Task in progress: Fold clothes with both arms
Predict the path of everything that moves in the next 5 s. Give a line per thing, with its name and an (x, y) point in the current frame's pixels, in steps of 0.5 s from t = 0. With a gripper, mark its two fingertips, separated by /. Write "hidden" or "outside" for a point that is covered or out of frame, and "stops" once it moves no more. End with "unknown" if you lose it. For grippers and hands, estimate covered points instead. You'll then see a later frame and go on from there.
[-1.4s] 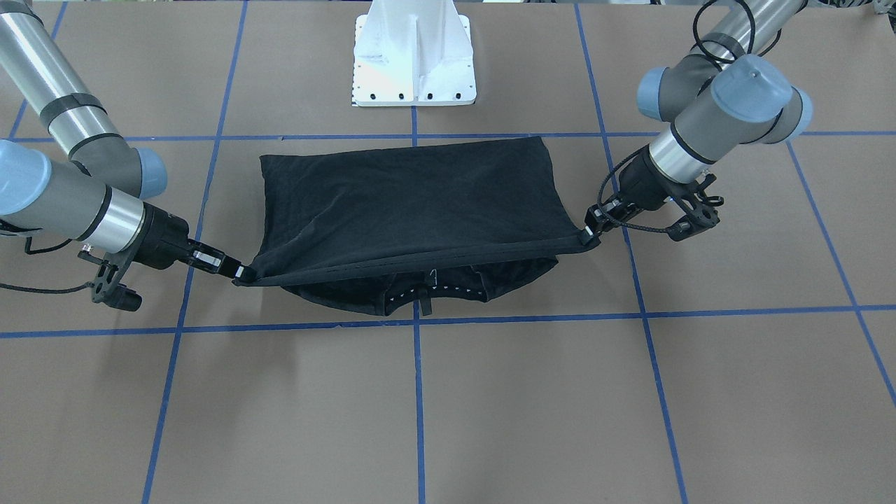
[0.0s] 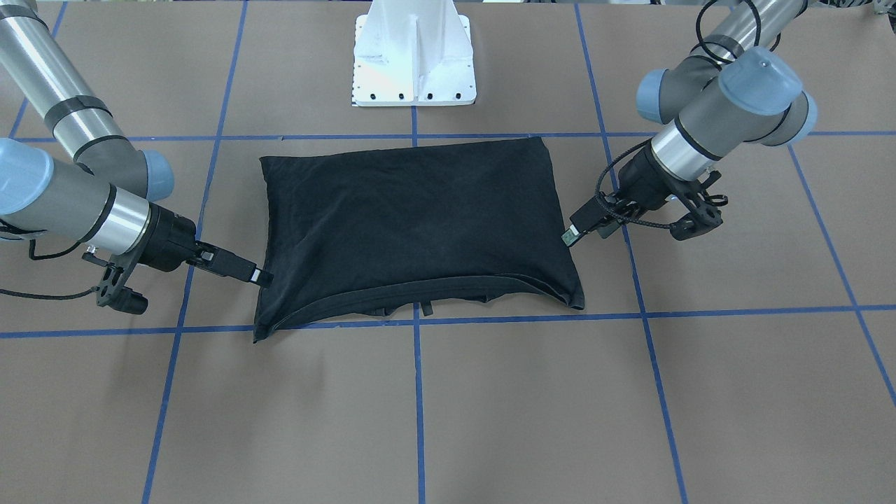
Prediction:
black folded shirt: (416, 227) (416, 227) (416, 227) (416, 227) (416, 227) (416, 227) (416, 227) (416, 227) (416, 227) (415, 222) (411, 209)
robot's left gripper: (595, 237)/(566, 243) (604, 214)/(572, 216) (597, 178)/(567, 181) (594, 173)/(565, 176) (592, 170)/(564, 173) (588, 163)/(559, 164) (587, 162)/(557, 162) (588, 162)/(558, 162) stops
robot's right gripper: (271, 283)/(249, 275) (277, 258)/(248, 252) (274, 251)/(246, 245) (294, 210)/(265, 208) (289, 185)/(260, 183) (287, 177)/(258, 173) (286, 171)/(258, 167) (287, 169)/(260, 165) (288, 166)/(269, 163) (289, 149)/(288, 149) (307, 78)/(306, 78)

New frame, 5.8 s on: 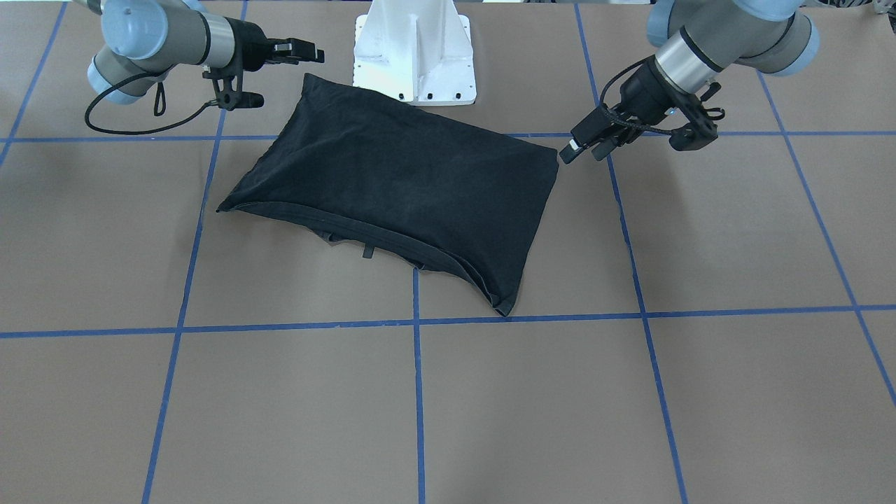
black folded shirt: (405, 188) (405, 188) (405, 188) (405, 188) (405, 188) (405, 188) (405, 188) (409, 199) (413, 210) (416, 228) (416, 258)
robot's left gripper: (593, 159)/(564, 160) (571, 149)/(543, 155) (552, 141)/(526, 152) (556, 148)/(531, 161) (557, 149)/(532, 162) (550, 151)/(530, 160) (536, 152)/(532, 154) (538, 154)/(537, 155) (552, 191)/(551, 192) (539, 247)/(538, 248) (524, 313)/(523, 314)
robot's right gripper: (323, 53)/(303, 55) (314, 77)/(283, 80) (311, 88)/(281, 91) (309, 92)/(279, 95) (308, 93)/(278, 96) (306, 95)/(276, 97) (304, 97)/(274, 99) (300, 101)/(271, 103) (294, 110)/(265, 111) (284, 119)/(255, 119) (270, 127)/(243, 127)

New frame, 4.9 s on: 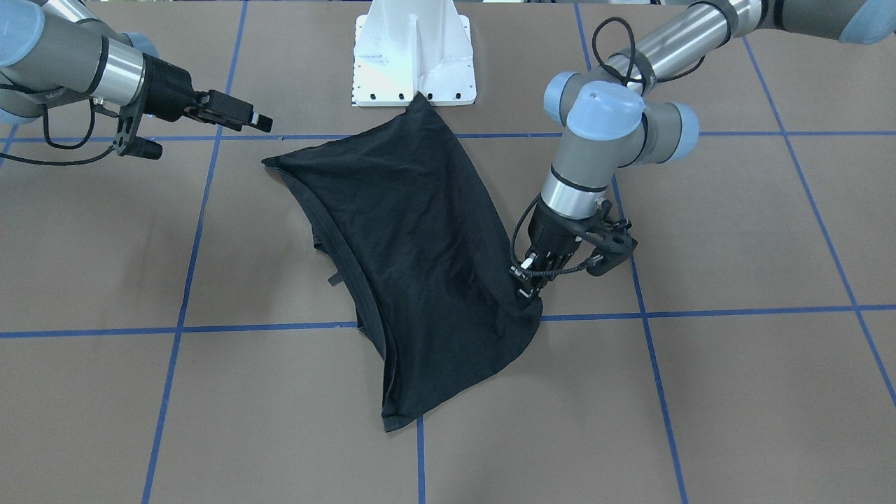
black folded shirt: (416, 253) (417, 279) (418, 299) (422, 302) stops
robot's left gripper: (527, 302)/(526, 303) (510, 371)/(508, 372) (508, 397)/(506, 397) (530, 402)/(506, 413) (591, 386)/(555, 400) (645, 339)/(608, 342) (662, 320)/(624, 320) (667, 314)/(630, 314) stops
robot's right gripper: (273, 125)/(246, 125) (251, 136)/(226, 134) (239, 143)/(215, 140) (249, 155)/(224, 150) (288, 180)/(253, 182) (327, 196)/(283, 204) (361, 192)/(312, 200) (357, 188)/(310, 201) (351, 193)/(305, 206) stops

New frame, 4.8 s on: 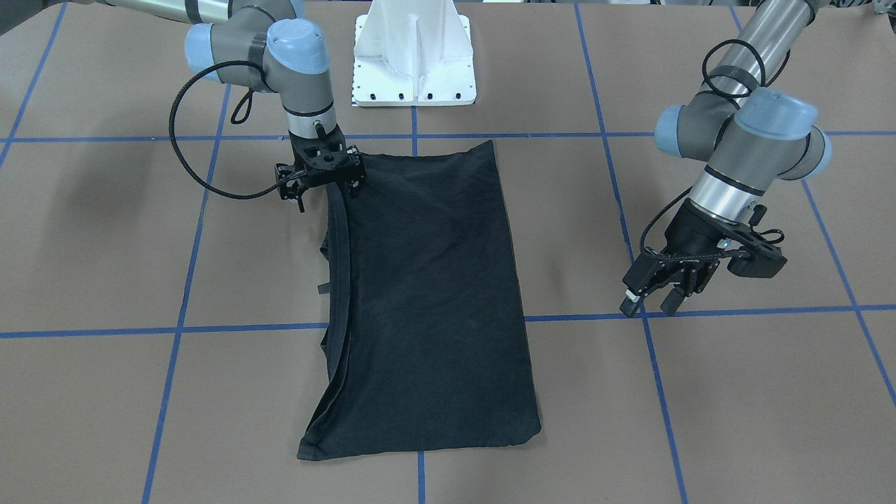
robot's right gripper: (349, 195)/(305, 208) (346, 199)/(302, 211) (343, 202)/(298, 215) (323, 212)/(277, 224) (297, 217)/(249, 230) (311, 205)/(263, 220) (337, 188)/(292, 205) (346, 177)/(304, 195) (343, 179)/(302, 196) (338, 183)/(296, 200) (333, 186)/(291, 202)

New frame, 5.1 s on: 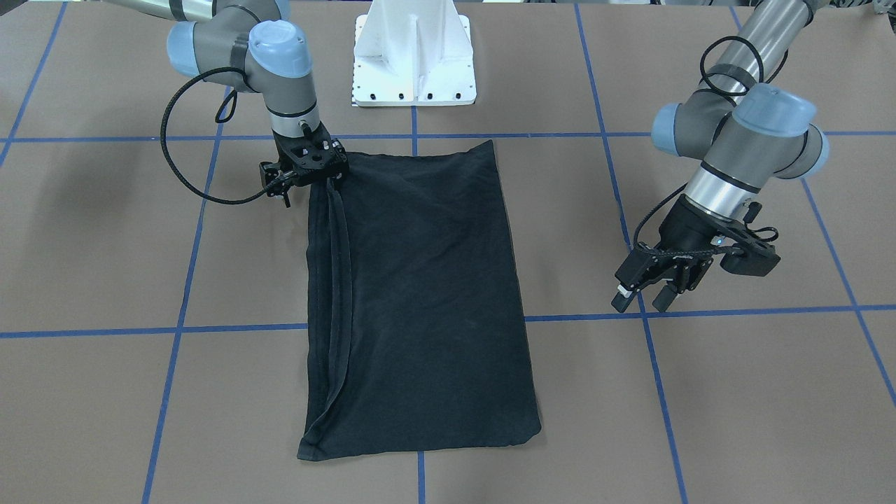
robot's right gripper: (333, 187)/(290, 203) (332, 188)/(289, 204) (336, 186)/(294, 202) (335, 186)/(293, 202) (319, 193)/(276, 208) (300, 199)/(255, 214) (319, 197)/(273, 213) (342, 202)/(296, 218) (346, 207)/(301, 222) (341, 210)/(297, 224) (338, 211)/(293, 225)

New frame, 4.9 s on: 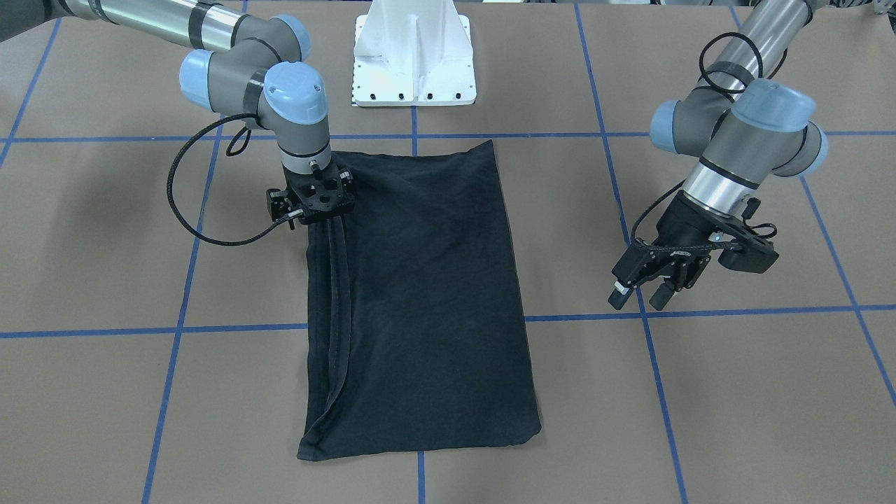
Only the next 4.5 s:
robot's left gripper: (653, 308)/(615, 306) (652, 307)/(614, 306) (652, 307)/(614, 306) (651, 307)/(613, 304) (646, 301)/(608, 296) (644, 295)/(605, 287) stops
robot's right gripper: (339, 210)/(295, 225) (326, 214)/(281, 227) (309, 218)/(262, 230) (317, 217)/(268, 231) (326, 243)/(276, 258) (340, 288)/(290, 302) (343, 315)/(293, 329) (324, 325)/(272, 340) (310, 328)/(258, 344) (319, 335)/(266, 351)

